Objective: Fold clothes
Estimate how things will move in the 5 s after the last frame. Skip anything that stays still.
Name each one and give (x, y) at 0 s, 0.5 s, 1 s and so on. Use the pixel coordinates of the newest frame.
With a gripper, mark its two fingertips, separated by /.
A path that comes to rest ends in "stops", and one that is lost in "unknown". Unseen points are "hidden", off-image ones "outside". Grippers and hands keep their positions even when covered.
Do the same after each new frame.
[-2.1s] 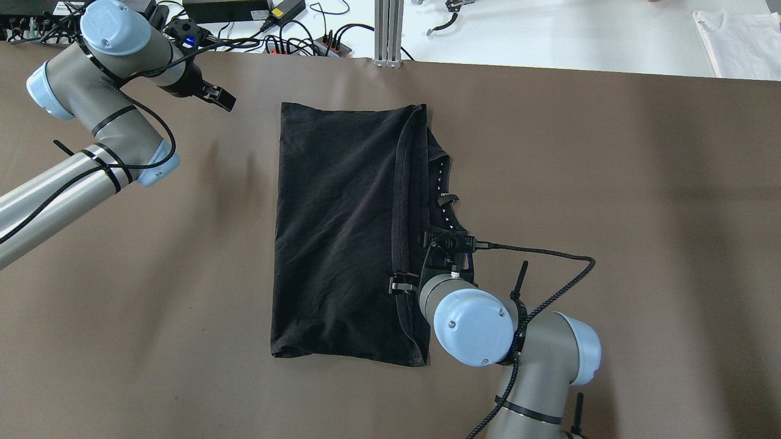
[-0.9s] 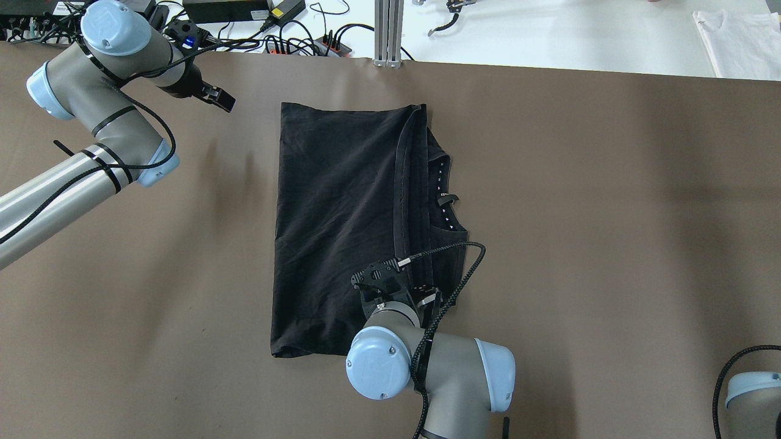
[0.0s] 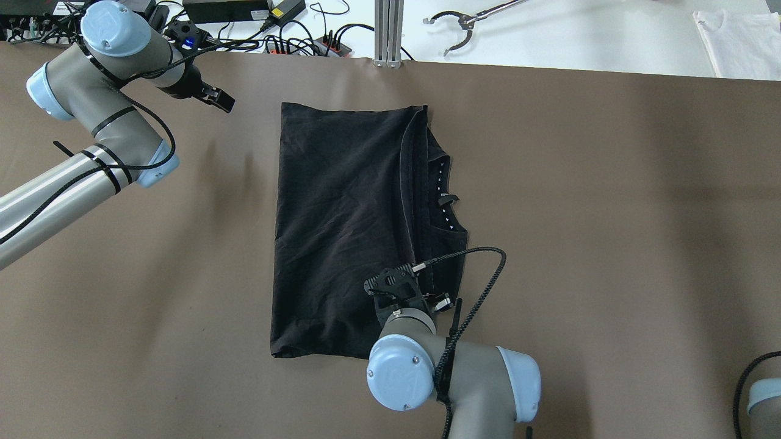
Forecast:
black T-shirt: (361, 234) (372, 244) (373, 245) (373, 245) (377, 241) (385, 227) stops
reacher grabber tool: (467, 22) (470, 23) (470, 23) (462, 18) (457, 13) (439, 7) hidden (445, 9) (456, 10) (450, 7) hidden
robot's left gripper: (194, 94)/(229, 108) (193, 95)/(229, 109) (192, 96)/(227, 110) (193, 97)/(228, 112) (194, 98)/(230, 112) (195, 97)/(230, 112) (200, 94)/(235, 108) (218, 128)/(255, 132) (230, 191)/(268, 182) (257, 281)/(292, 260) (299, 337)/(332, 313)
robot's right gripper: (419, 300)/(420, 299) (446, 306)/(449, 305) (422, 292)/(458, 284) (395, 244)/(435, 238) (405, 208)/(441, 200) (424, 185)/(461, 177) (439, 187)/(478, 183) (461, 197)/(501, 204) (475, 208)/(510, 230) (474, 215)/(505, 242) (473, 217)/(503, 244)

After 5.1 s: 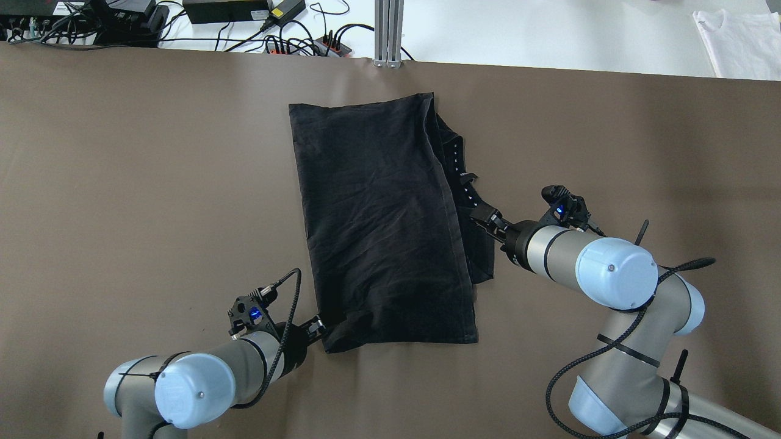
black T-shirt: (387, 223) (387, 223) (386, 224) (383, 229) (379, 235) (376, 240) stops
robot's left gripper: (308, 338)/(342, 315) (319, 339)/(352, 317) (330, 338)/(351, 324) (341, 336)/(344, 333) (317, 339)/(319, 338) (306, 347)/(308, 347) stops
robot's right gripper: (473, 218)/(503, 244) (471, 222)/(501, 248) (471, 222)/(501, 248) (470, 223)/(500, 249) (454, 246)/(485, 271) (446, 292)/(478, 317) (444, 308)/(476, 332) (440, 282)/(469, 305) (438, 286)/(467, 308) (434, 296)/(457, 313) (433, 305)/(443, 313)

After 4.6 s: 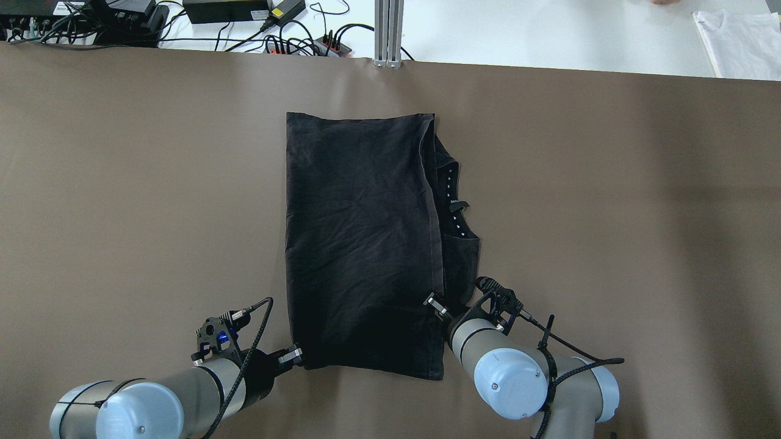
black T-shirt: (375, 244) (375, 244) (376, 244) (379, 269) (382, 297) (384, 279) (385, 244) (392, 232) (395, 225) stops
robot's left gripper: (306, 352)/(308, 351) (307, 352)/(309, 351) (312, 352)/(314, 351) (318, 354)/(320, 353) (308, 372)/(311, 371) (300, 296)/(303, 295) (297, 222)/(299, 221) (318, 168)/(320, 168) (318, 150)/(335, 144) (303, 147)/(346, 132) (298, 149)/(341, 134)
robot's right gripper: (433, 297)/(455, 314) (432, 308)/(441, 316) (435, 314)/(436, 315) (432, 338)/(433, 339) (432, 373)/(434, 374) (446, 317)/(448, 318) (453, 241)/(454, 242) (442, 201)/(443, 202) (452, 189)/(459, 194) (436, 170)/(467, 192) (429, 199)/(448, 218)

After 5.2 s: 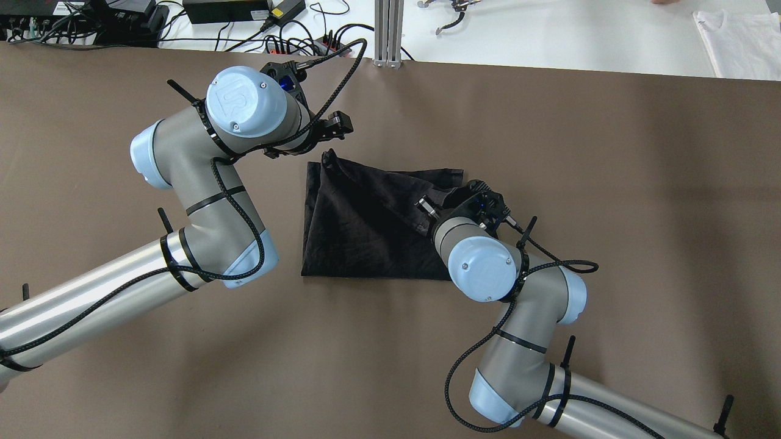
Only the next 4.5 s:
robot's left gripper: (297, 150)/(340, 135) (294, 151)/(337, 137) (294, 151)/(336, 137) (290, 153)/(332, 139) (285, 156)/(327, 141) (282, 156)/(325, 142) (189, 164)/(236, 163) (18, 137)/(74, 153) outside outside
robot's right gripper: (422, 212)/(440, 230) (415, 218)/(430, 232) (428, 216)/(428, 217) (453, 178)/(454, 178) (466, 156)/(468, 156) (470, 141)/(503, 146) (563, 172)/(604, 169) (693, 169)/(740, 153) outside outside

